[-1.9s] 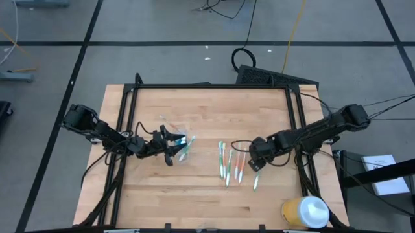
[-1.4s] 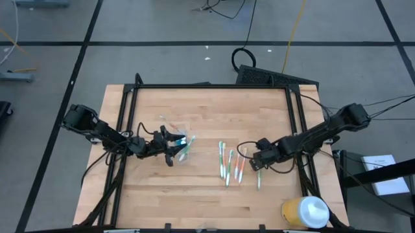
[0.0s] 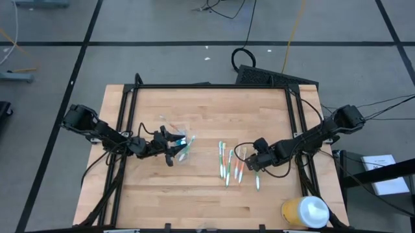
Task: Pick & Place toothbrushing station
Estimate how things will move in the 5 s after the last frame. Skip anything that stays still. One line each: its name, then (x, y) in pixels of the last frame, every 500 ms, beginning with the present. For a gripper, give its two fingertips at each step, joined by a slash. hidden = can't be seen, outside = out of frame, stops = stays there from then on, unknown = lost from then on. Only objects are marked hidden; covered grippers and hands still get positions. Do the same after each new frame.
green and white toothbrush: (257, 172) (260, 171) (253, 165) (237, 154) (230, 148) (228, 146) (227, 146) (227, 146) (227, 146) (224, 149) (193, 146)
robot's left gripper: (185, 137)/(187, 145) (185, 137)/(187, 145) (185, 137)/(187, 145) (188, 138)/(190, 146) (208, 138)/(210, 147) (222, 137)/(223, 145) (228, 135)/(230, 143) (228, 132)/(230, 141) (229, 137)/(229, 139) (226, 143)/(226, 144) (195, 139)/(195, 139)
robot's right gripper: (258, 156)/(263, 154) (258, 155)/(260, 154) (244, 152)/(245, 151) (226, 142)/(227, 141) (222, 138)/(222, 136) (223, 136)/(223, 135) (222, 137)/(222, 136) (222, 137)/(222, 136) (222, 138)/(222, 136) (229, 149)/(228, 139) (238, 145)/(237, 134)

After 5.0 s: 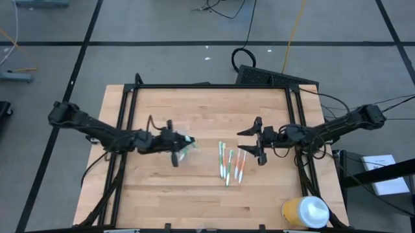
green and white toothbrush: (193, 146) (188, 146) (184, 146) (180, 147) stops
robot's left gripper: (195, 139)/(195, 139) (176, 138)/(177, 138) (179, 140)/(179, 140) (180, 142)/(181, 142) (181, 142)/(181, 143) (181, 144)/(183, 147) (180, 139)/(185, 147) (182, 138)/(185, 149) (183, 132)/(187, 143) stops
robot's right gripper: (238, 145)/(237, 134) (238, 144)/(238, 133) (238, 144)/(238, 133) (238, 144)/(238, 133) (238, 144)/(238, 133) (238, 144)/(238, 133) (238, 144)/(238, 133) (238, 147)/(237, 137) (235, 173)/(236, 166) (237, 183)/(239, 177) (247, 177)/(251, 171)

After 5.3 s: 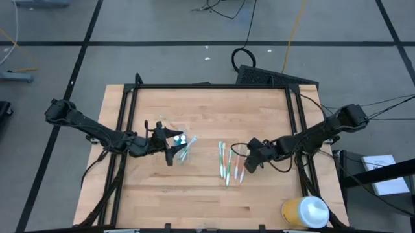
orange and white toothbrush: (244, 166) (244, 165) (244, 165) (248, 162) (244, 156) (236, 149) (228, 143) (228, 144) (228, 144) (227, 145) (215, 137)
robot's left gripper: (183, 132)/(187, 143) (183, 133)/(187, 143) (183, 133)/(187, 143) (183, 133)/(187, 143) (183, 132)/(187, 143) (189, 134)/(192, 145) (208, 132)/(209, 144) (226, 137)/(227, 149) (227, 134)/(228, 143) (228, 136)/(228, 138) (221, 134)/(221, 134)
robot's right gripper: (246, 161)/(251, 155) (243, 155)/(249, 150) (247, 149)/(252, 145) (247, 148)/(250, 146) (235, 147)/(236, 146) (221, 138)/(222, 136) (221, 133)/(222, 131) (221, 136)/(222, 134) (221, 136)/(222, 134) (221, 136)/(222, 134) (231, 144)/(232, 134)

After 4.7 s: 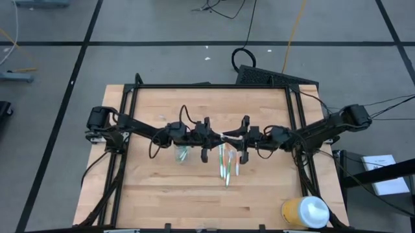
orange and white toothbrush: (227, 145) (207, 131) (175, 116) (175, 123) (177, 127) (178, 129) (176, 130) stops
robot's left gripper: (228, 138)/(228, 139) (209, 126)/(209, 126) (172, 109)/(172, 109) (171, 115)/(171, 115) (175, 120)/(175, 120) (176, 121)/(176, 121) (174, 120)/(178, 123) (173, 115)/(180, 122) (176, 116)/(182, 124) stops
robot's right gripper: (222, 138)/(223, 134) (233, 146)/(233, 135) (232, 142)/(233, 132) (231, 141)/(232, 131) (231, 140)/(232, 130) (231, 140)/(232, 130) (231, 140)/(232, 131) (230, 141)/(231, 131) (225, 144)/(227, 136) (232, 141)/(237, 136) (233, 141)/(238, 136)

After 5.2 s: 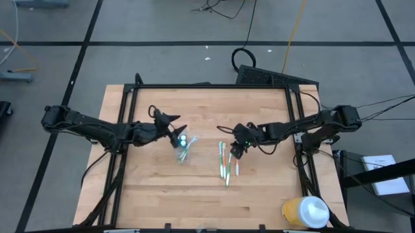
robot's left gripper: (180, 116)/(187, 125) (186, 121)/(190, 130) (191, 133)/(191, 144) (177, 126)/(177, 138) (164, 125)/(165, 136) (165, 126)/(165, 136) stops
robot's right gripper: (231, 144)/(235, 138) (225, 160)/(226, 152) (222, 170)/(221, 161) (224, 169)/(223, 161) (234, 166)/(232, 158) (232, 153)/(236, 146) (235, 155)/(239, 149) (237, 151)/(242, 146) (236, 153)/(241, 148) (238, 148)/(241, 145) (238, 146)/(240, 144)

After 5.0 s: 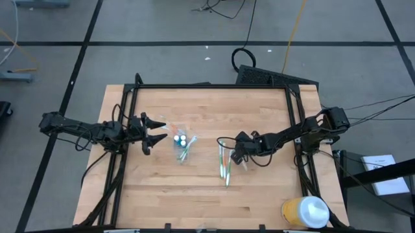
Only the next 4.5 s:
orange and white toothbrush: (239, 154) (241, 149) (233, 143) (226, 139) (222, 141) (221, 144) stops
robot's left gripper: (166, 124)/(168, 134) (166, 124)/(168, 134) (166, 124)/(168, 134) (169, 123)/(171, 134) (180, 126)/(181, 138) (196, 130)/(198, 142) (215, 139)/(216, 152) (219, 135)/(220, 148) (219, 137)/(220, 144) (220, 141)/(220, 142)
robot's right gripper: (238, 146)/(240, 144) (236, 145)/(236, 144) (230, 139)/(230, 139) (219, 132)/(219, 132) (214, 136)/(214, 136) (215, 139)/(215, 139) stops

